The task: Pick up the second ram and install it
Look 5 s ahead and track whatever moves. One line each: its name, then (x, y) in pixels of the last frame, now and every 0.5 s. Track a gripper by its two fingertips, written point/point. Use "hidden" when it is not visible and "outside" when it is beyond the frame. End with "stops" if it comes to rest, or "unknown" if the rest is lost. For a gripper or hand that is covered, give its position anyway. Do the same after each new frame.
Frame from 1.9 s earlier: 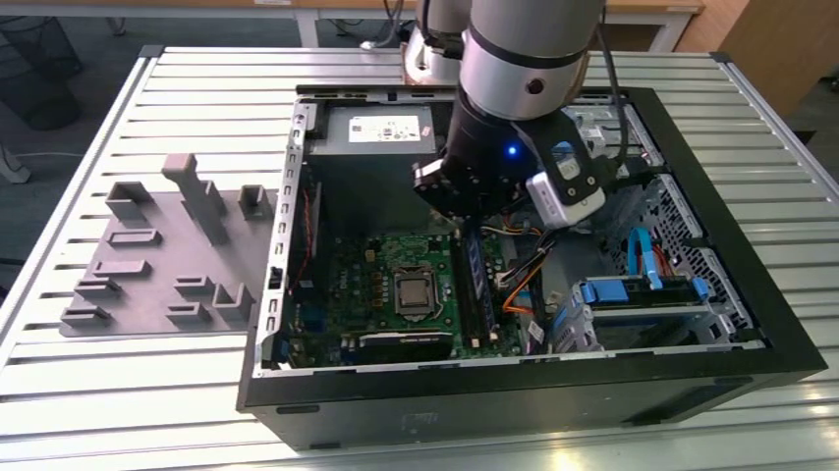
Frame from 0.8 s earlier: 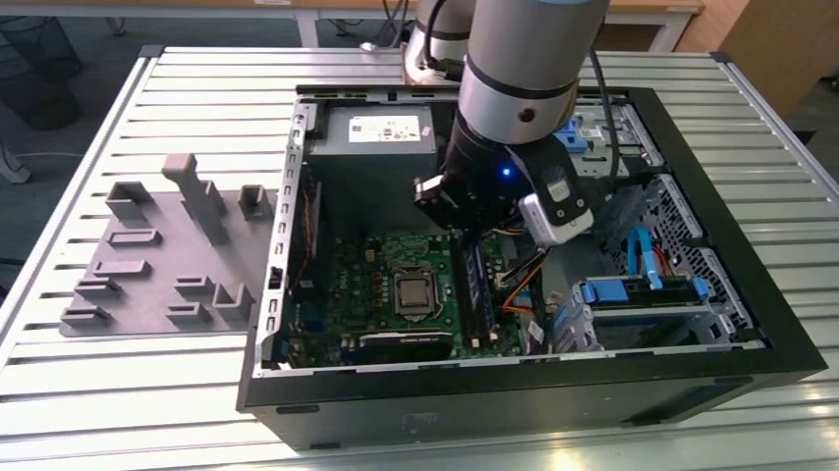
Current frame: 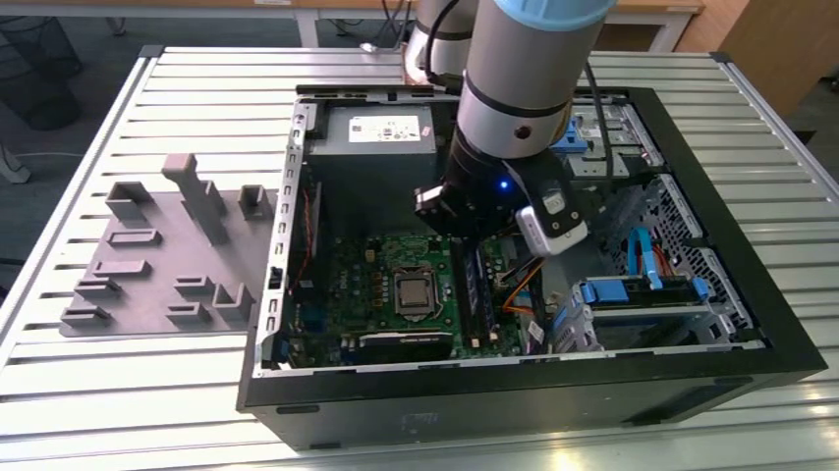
gripper: (467, 255)/(464, 255) (466, 259)/(463, 259) (466, 261)/(462, 261) (466, 261)/(462, 261) (466, 263)/(463, 263) (466, 267)/(462, 267) (466, 270)/(463, 270) stops

